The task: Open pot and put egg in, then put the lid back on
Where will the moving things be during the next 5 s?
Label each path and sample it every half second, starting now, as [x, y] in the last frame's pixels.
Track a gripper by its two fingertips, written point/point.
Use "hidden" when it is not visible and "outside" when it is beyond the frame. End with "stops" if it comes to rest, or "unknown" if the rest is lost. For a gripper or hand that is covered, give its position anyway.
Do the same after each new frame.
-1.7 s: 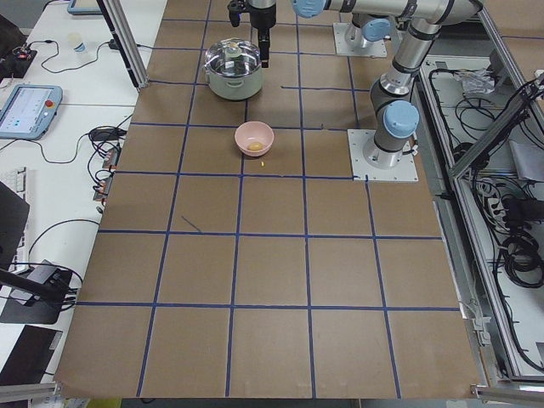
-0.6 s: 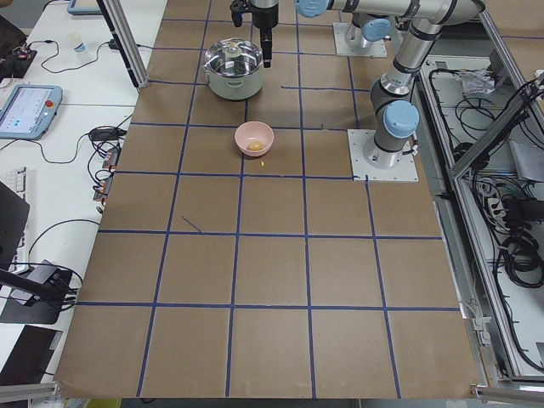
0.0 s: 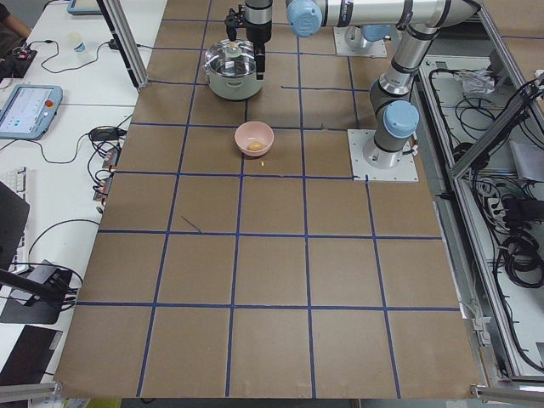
glass pot lid: [233, 57] [233, 57] [233, 57] [233, 57] [233, 57] [233, 57] [230, 55] [239, 21] [250, 4] [259, 0] [259, 0]
robot's left gripper: [260, 79]/[259, 62] [251, 94]/[249, 77] [243, 107]/[241, 90] [244, 124]/[241, 107] [250, 136]/[247, 118] [254, 142]/[250, 125] [254, 143]/[250, 126] [254, 145]/[251, 129] [255, 147]/[253, 131] stops
robot's right gripper: outside outside [229, 28]/[231, 17] [233, 50]/[235, 37] [232, 57]/[235, 44] [231, 56]/[233, 49] [230, 53]/[231, 46] [234, 22]/[235, 16] outside outside outside

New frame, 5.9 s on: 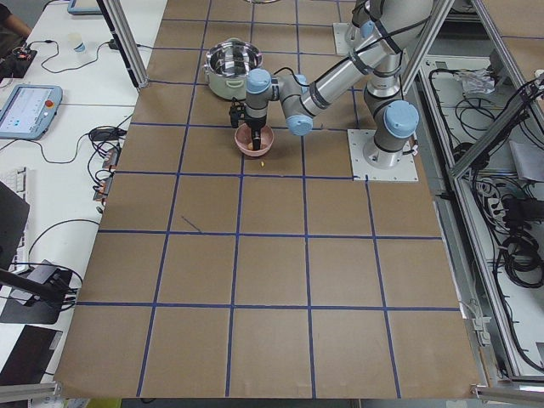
brown egg: [254, 146] [252, 142] [252, 143] [252, 143] [250, 139] [246, 128] [241, 102] [235, 77] [234, 71] [233, 68] hidden
robot's left gripper: [256, 151]/[254, 134] [256, 150]/[254, 136] [255, 149]/[254, 139] [255, 148]/[254, 140] [252, 146]/[251, 137] [246, 135]/[245, 126] [236, 112]/[236, 104] [235, 82]/[234, 73] [234, 69]/[234, 61] [233, 70]/[234, 63] [232, 76]/[232, 70]

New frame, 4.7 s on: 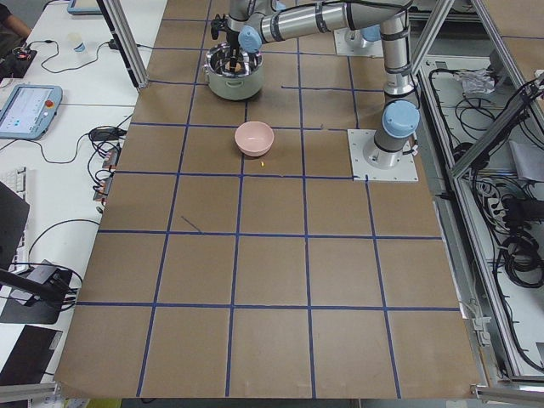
glass pot lid: hidden hidden hidden hidden [250, 4] [238, 36] [233, 50] [232, 54] stops
robot's left gripper: [232, 73]/[233, 66] [232, 77]/[233, 70] [227, 72]/[228, 60] [232, 74]/[231, 58] [258, 58]/[256, 42] stops
robot's right gripper: outside outside outside outside [246, 2]/outside [235, 34]/[236, 28] [232, 48]/[233, 41] [231, 51]/[232, 44] stops

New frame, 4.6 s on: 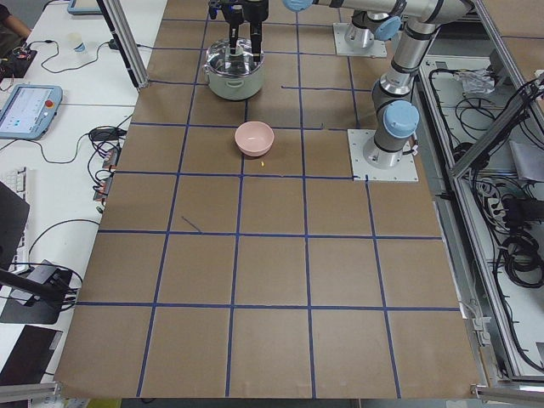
robot's right gripper: [233, 55]/[234, 47] [233, 55]/[233, 48] [233, 55]/[233, 48] [232, 56]/[233, 49] [232, 56]/[233, 48] [230, 55]/[231, 48] [231, 55]/[231, 48] [231, 55]/[231, 48] [232, 56]/[232, 49] [233, 58]/[234, 47] [234, 37]/[236, 24]

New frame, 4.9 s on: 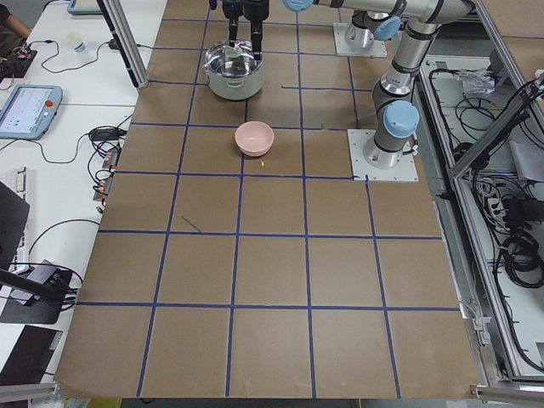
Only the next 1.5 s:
robot's right gripper: [232, 47]/[233, 34] [248, 4]/outside outside outside

